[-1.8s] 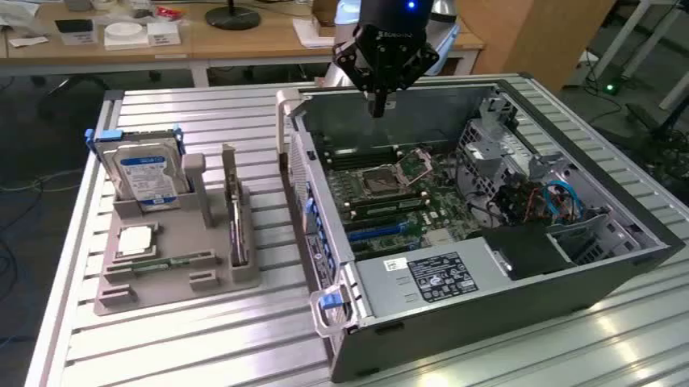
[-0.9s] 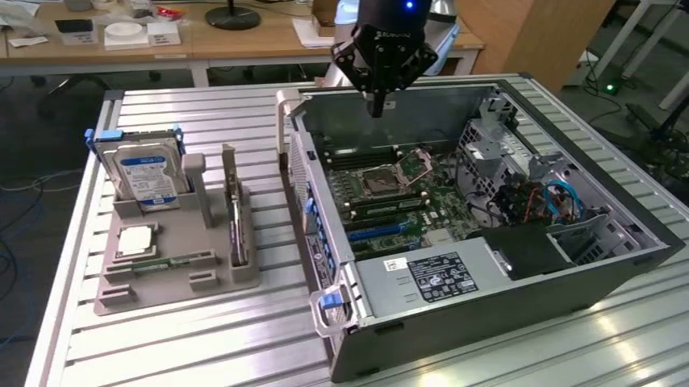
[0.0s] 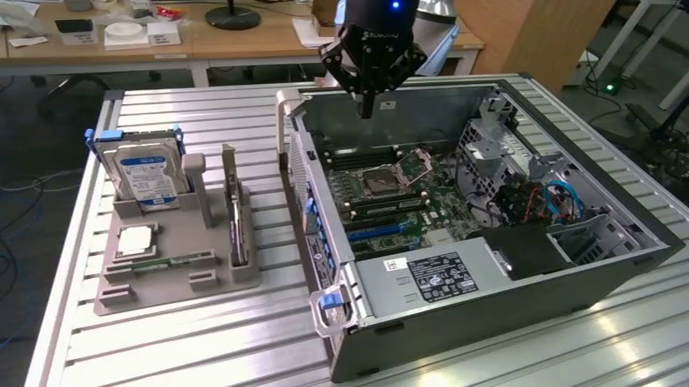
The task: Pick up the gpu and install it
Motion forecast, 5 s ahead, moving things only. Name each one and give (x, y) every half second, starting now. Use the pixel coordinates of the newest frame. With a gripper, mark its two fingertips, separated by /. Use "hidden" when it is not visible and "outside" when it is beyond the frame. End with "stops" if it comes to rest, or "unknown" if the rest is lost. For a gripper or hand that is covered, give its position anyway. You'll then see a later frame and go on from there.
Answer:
gripper: (363, 114)/(363, 114) (357, 115)/(356, 115) (352, 116)/(352, 116) (349, 116)/(349, 116) (345, 117)/(345, 117) (342, 118)/(342, 118) (339, 118)/(338, 118) (335, 119)/(335, 119) (331, 119)/(331, 119) (327, 120)/(327, 120) (324, 121)/(324, 121)

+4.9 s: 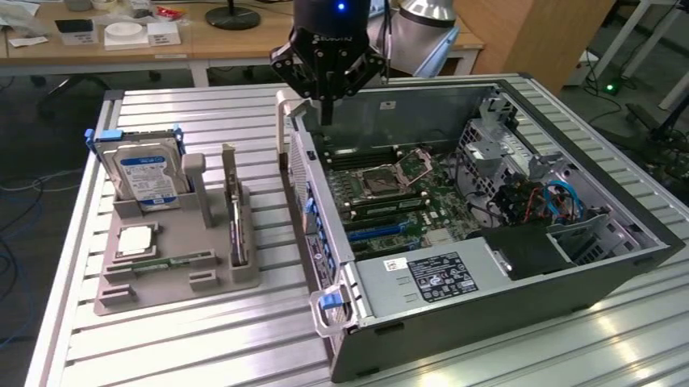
gripper: (324, 121)/(324, 121) (321, 121)/(321, 121) (318, 122)/(318, 122) (314, 123)/(314, 123) (310, 123)/(310, 123) (305, 124)/(305, 124) (299, 125)/(299, 125) (293, 126)/(293, 126) (288, 126)/(288, 126) (283, 127)/(283, 127) (279, 127)/(278, 127)

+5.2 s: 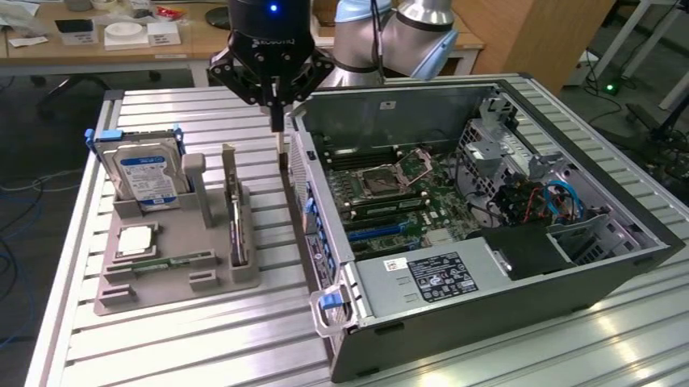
gripper: (277, 127)/(277, 127) (273, 128)/(273, 128) (269, 128)/(269, 128) (265, 129)/(265, 129) (261, 129)/(261, 129) (257, 130)/(257, 130) (253, 130)/(253, 130) (249, 131)/(249, 131) (245, 131)/(245, 131) (240, 132)/(240, 132) (236, 133)/(236, 133)

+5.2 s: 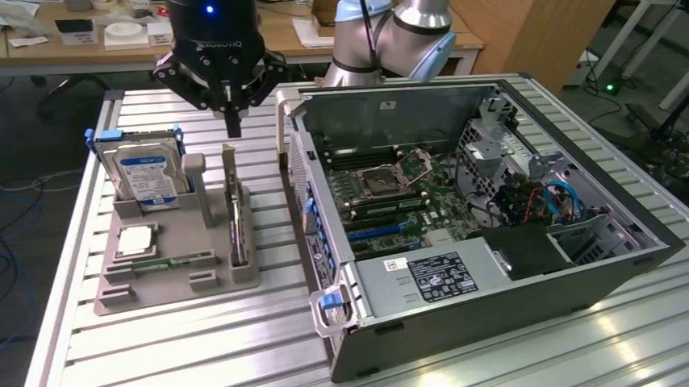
gripper: (235, 133)/(235, 133) (231, 134)/(231, 134) (228, 134)/(228, 134) (225, 135)/(225, 135) (221, 135)/(221, 135) (217, 137)/(217, 137) (214, 137)/(214, 137) stops

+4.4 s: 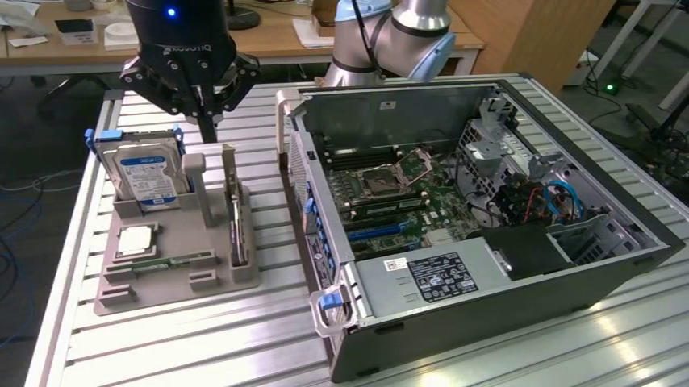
gripper: (210, 138)/(210, 138) (210, 138)/(210, 138) (213, 138)/(207, 139) (224, 137)/(196, 139) (228, 136)/(189, 139) (233, 134)/(183, 139) (234, 137)/(184, 143) (236, 143)/(187, 149) (236, 146)/(188, 152) (236, 150)/(189, 155) (237, 154)/(191, 159)

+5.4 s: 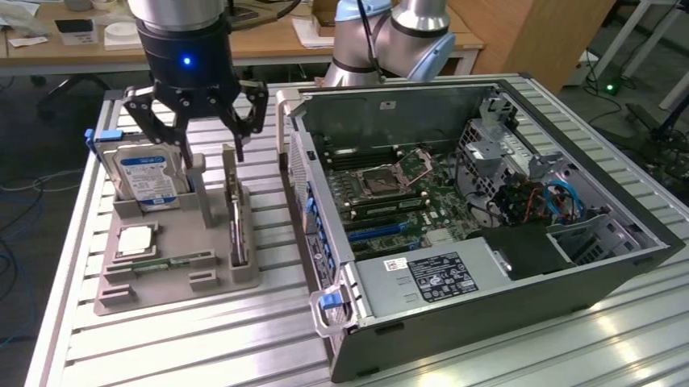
gripper: (238, 158)/(192, 163) (238, 161)/(193, 167) (239, 165)/(194, 170) (242, 168)/(198, 173) (244, 172)/(199, 177) (244, 175)/(200, 180) (244, 178)/(201, 183) (245, 181)/(202, 187) (245, 185)/(203, 190) (246, 188)/(204, 194) (246, 193)/(205, 198)

